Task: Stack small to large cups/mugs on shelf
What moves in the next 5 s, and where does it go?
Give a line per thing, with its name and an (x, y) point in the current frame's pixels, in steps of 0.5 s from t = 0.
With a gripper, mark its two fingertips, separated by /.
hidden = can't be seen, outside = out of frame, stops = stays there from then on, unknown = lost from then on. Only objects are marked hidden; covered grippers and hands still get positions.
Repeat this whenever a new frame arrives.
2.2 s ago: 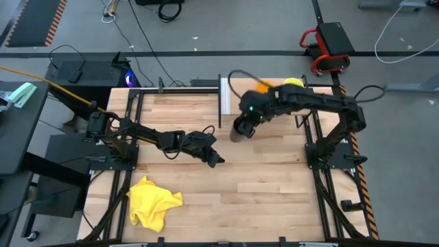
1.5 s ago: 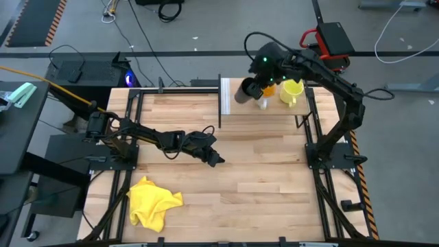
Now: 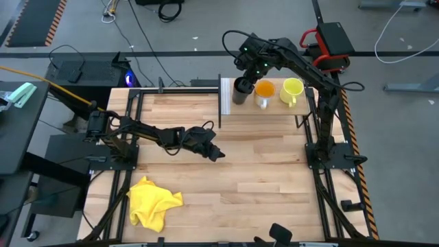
robot's left gripper: (225, 156)/(225, 156) (225, 156)/(225, 156) (225, 156)/(225, 156) (225, 156)/(225, 156) (225, 156)/(225, 156) (225, 156)/(225, 156) (225, 157)/(225, 157) (221, 135)/(221, 135) (213, 128)/(213, 128) (210, 133)/(210, 134) (198, 130)/(197, 130)
robot's right gripper: (244, 81)/(244, 80) (244, 81)/(244, 80) (244, 81)/(244, 81) (244, 83)/(244, 82) (242, 82)/(243, 80) (242, 76)/(244, 72) (262, 67)/(265, 64) (284, 76)/(286, 73) (285, 96)/(286, 93) (272, 114)/(272, 109) (281, 129)/(278, 125)

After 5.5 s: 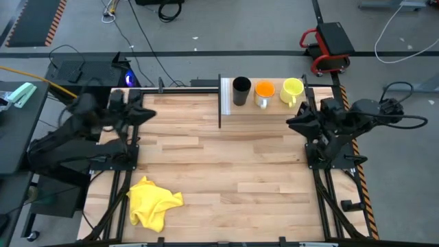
robot's left gripper: (160, 113)/(159, 114) (131, 115)/(130, 116) (112, 116)/(111, 117) (110, 119)/(110, 120) (123, 121)/(122, 122) (133, 121)/(132, 123) (124, 121)/(124, 122) (127, 122)/(126, 122) (147, 126)/(147, 127) (154, 129)/(153, 130) (161, 132)/(160, 133)
robot's right gripper: (289, 126)/(286, 123) (295, 121)/(292, 117) (318, 108)/(313, 104) (343, 99)/(337, 95) (352, 104)/(346, 100) (350, 119)/(344, 114) (347, 121)/(343, 115) (342, 124)/(338, 119) (335, 124)/(332, 118) (320, 126)/(318, 120) (295, 136)/(293, 131)

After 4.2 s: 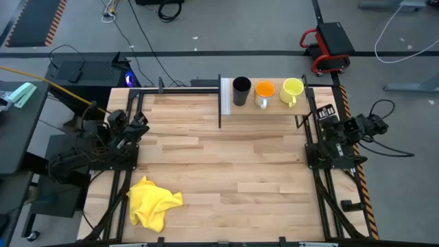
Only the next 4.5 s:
robot's left gripper: (150, 127)/(149, 128) (158, 131)/(157, 132) (162, 132)/(161, 133) (163, 133)/(162, 134) (167, 136)/(167, 137) stops
robot's right gripper: (328, 127)/(326, 121) (308, 131)/(305, 126) (294, 134)/(292, 130) (291, 137)/(289, 133) (279, 143)/(278, 139) (275, 147)/(275, 142) stops

